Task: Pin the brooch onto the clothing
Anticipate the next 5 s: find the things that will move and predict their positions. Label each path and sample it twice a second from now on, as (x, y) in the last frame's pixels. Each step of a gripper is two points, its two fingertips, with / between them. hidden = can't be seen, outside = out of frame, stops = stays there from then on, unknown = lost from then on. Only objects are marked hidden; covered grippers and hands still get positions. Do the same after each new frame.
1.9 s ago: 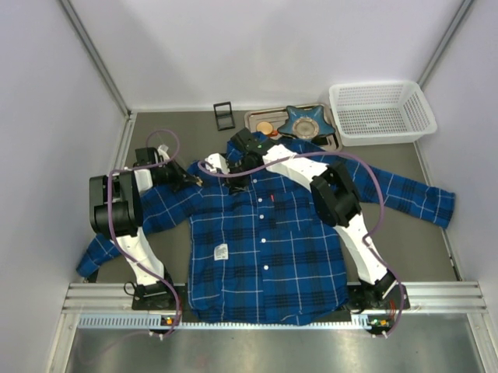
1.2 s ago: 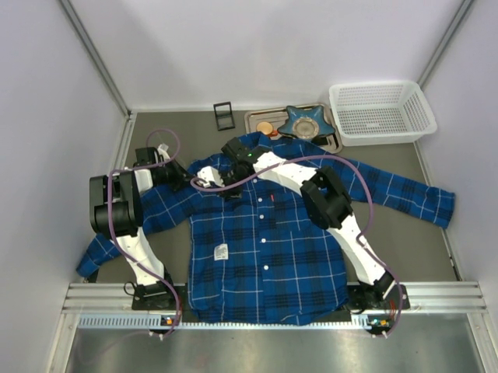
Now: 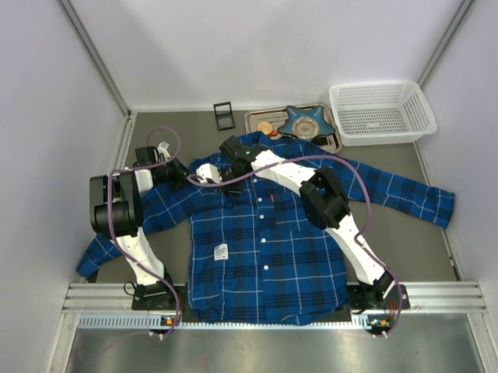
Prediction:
robot's left gripper: (200, 178)/(200, 178) (215, 178)/(215, 178) (220, 177)/(220, 177) (221, 180)/(221, 180) (223, 181)/(223, 181) (222, 176)/(222, 176) (225, 180)/(225, 180) (226, 180)/(226, 180) stops

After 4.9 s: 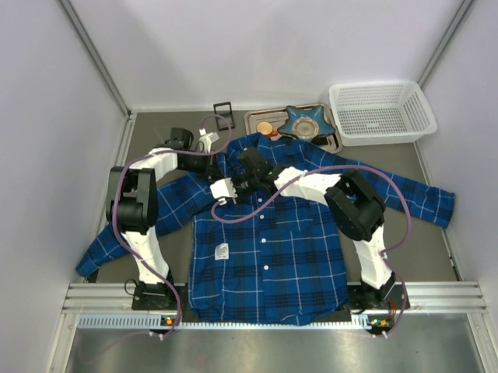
robot's left gripper: (228, 183)/(228, 183) (229, 184)/(229, 184) (228, 187)/(228, 187) (229, 188)/(229, 188) (228, 191)/(228, 191) stops
robot's right gripper: (227, 192)/(227, 192) (228, 192)/(228, 192) (228, 192)/(228, 192) (229, 193)/(228, 192) (231, 195)/(230, 185) (233, 192)/(232, 175) (234, 188)/(234, 174) (237, 200)/(236, 188) (238, 200)/(237, 181) (237, 195)/(236, 181) (234, 199)/(233, 187)

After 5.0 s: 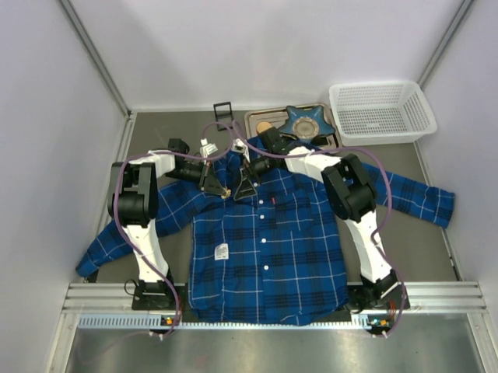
robot's left gripper: (226, 194)/(226, 194) (226, 197)/(226, 197) (226, 197)/(226, 197) (226, 198)/(226, 198) (226, 199)/(226, 199) (226, 199)/(226, 199) (226, 200)/(226, 200) (221, 195)/(223, 195) (204, 182)/(211, 183) (193, 170)/(207, 187) (207, 184)/(215, 199)
robot's right gripper: (234, 199)/(233, 187) (233, 206)/(233, 193) (230, 205)/(231, 195) (230, 204)/(231, 196) (229, 205)/(230, 195) (226, 206)/(227, 199) (227, 202)/(227, 200) (227, 199)/(227, 199) (226, 200)/(226, 200) (224, 198)/(224, 198) (223, 197)/(223, 197)

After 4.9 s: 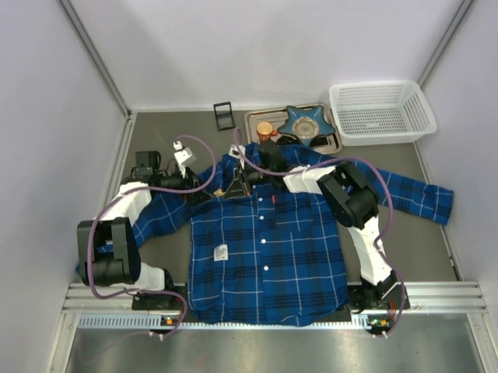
robot's left gripper: (206, 183)/(214, 198) (214, 190)/(219, 203) (218, 189)/(221, 195) (219, 188)/(221, 192) (219, 192)/(222, 196) (220, 191)/(222, 196) (221, 191)/(222, 193) (222, 191)/(222, 192) (222, 193)/(223, 195) stops

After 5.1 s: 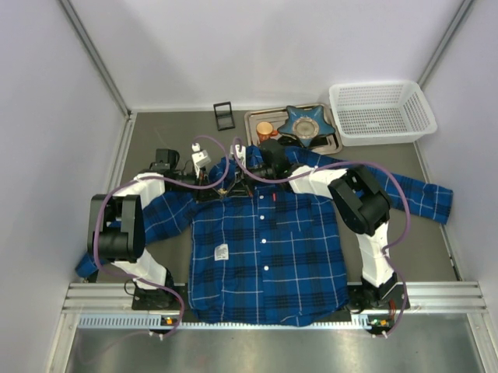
gold flower brooch: (223, 192) (223, 193) (222, 193) (219, 196) (217, 195) (216, 193) (220, 195) (224, 201) (227, 205) stops
robot's left gripper: (224, 196)/(225, 198) (224, 197)/(225, 199) (224, 199)/(224, 200) (223, 197)/(225, 204) (212, 191)/(215, 203) (206, 189)/(210, 201) (202, 182)/(208, 194) (196, 179)/(206, 188) (200, 173)/(211, 181) (214, 157)/(225, 164) (217, 157)/(229, 164)
robot's right gripper: (225, 196)/(225, 196) (224, 196)/(224, 196) (223, 197)/(223, 197) (220, 199)/(220, 199) (220, 199)/(220, 199) (221, 193)/(221, 193) (224, 196)/(224, 196) (227, 204)/(225, 193) (249, 190)/(249, 168) (298, 161)/(308, 149) (313, 161)/(324, 151)

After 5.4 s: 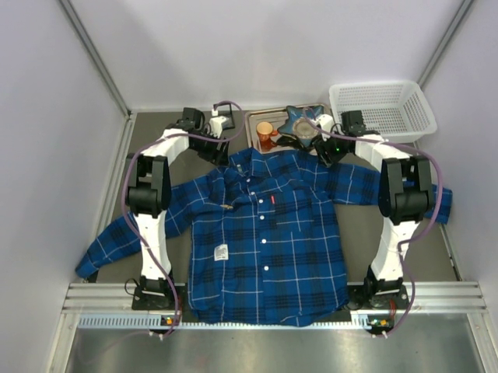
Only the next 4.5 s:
gold flower brooch: (227, 207) (227, 207) (228, 207) (228, 203) (223, 194) (223, 186) (223, 186) (223, 186) (223, 186) (220, 183)
blue plaid shirt: (263, 233) (263, 233) (263, 233) (263, 230) (262, 226) (263, 220) (263, 221) (263, 221) (263, 220) (260, 218)
robot's left gripper: (218, 160)/(229, 166) (223, 166)/(228, 168) (226, 165)/(226, 165) (227, 149)/(227, 149) (230, 134)/(231, 134) (234, 128)/(234, 128) (203, 131)/(214, 139) (186, 176)/(195, 180) (174, 177)/(184, 181) (176, 165)/(187, 170)
robot's right gripper: (319, 162)/(327, 154) (321, 159)/(323, 157) (322, 159)/(322, 159) (327, 151)/(327, 151) (335, 145)/(335, 145) (341, 139)/(341, 139) (331, 153)/(350, 140) (303, 189)/(315, 170) (310, 213)/(318, 195) (309, 212)/(318, 196)

